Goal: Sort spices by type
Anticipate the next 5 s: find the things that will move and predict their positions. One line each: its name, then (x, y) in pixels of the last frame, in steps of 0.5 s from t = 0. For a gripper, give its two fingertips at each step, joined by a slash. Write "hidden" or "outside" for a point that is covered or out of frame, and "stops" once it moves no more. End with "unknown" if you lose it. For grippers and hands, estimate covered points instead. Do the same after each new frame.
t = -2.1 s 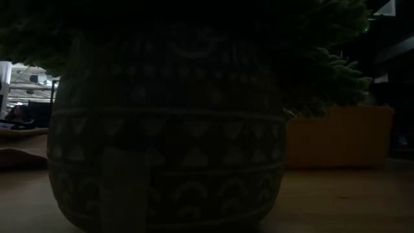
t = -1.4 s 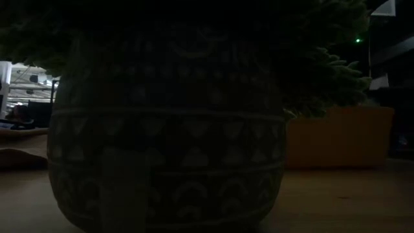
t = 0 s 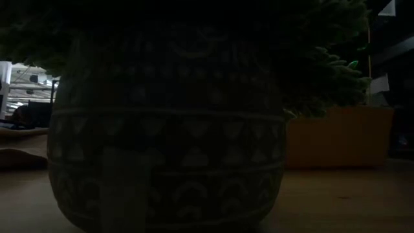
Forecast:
black robot gripper: (320, 111)/(338, 111) (319, 111)/(340, 111) (317, 111)/(341, 111) (320, 104)/(348, 104) (324, 98)/(352, 98) outside outside outside outside outside outside

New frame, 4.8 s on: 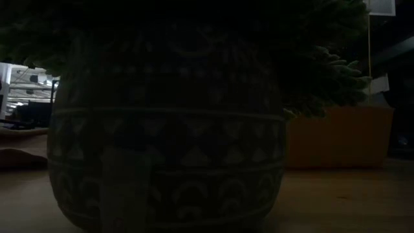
black robot gripper: outside outside outside outside outside outside outside (323, 63)/(340, 66) (329, 84)/(345, 87) (331, 91)/(347, 94) (331, 88)/(347, 91)

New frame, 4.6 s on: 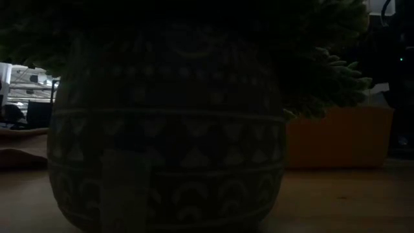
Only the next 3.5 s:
black robot gripper: (331, 91)/(347, 94) (331, 87)/(347, 91) (330, 89)/(346, 92) (333, 89)/(349, 92) (335, 84)/(352, 87) stops

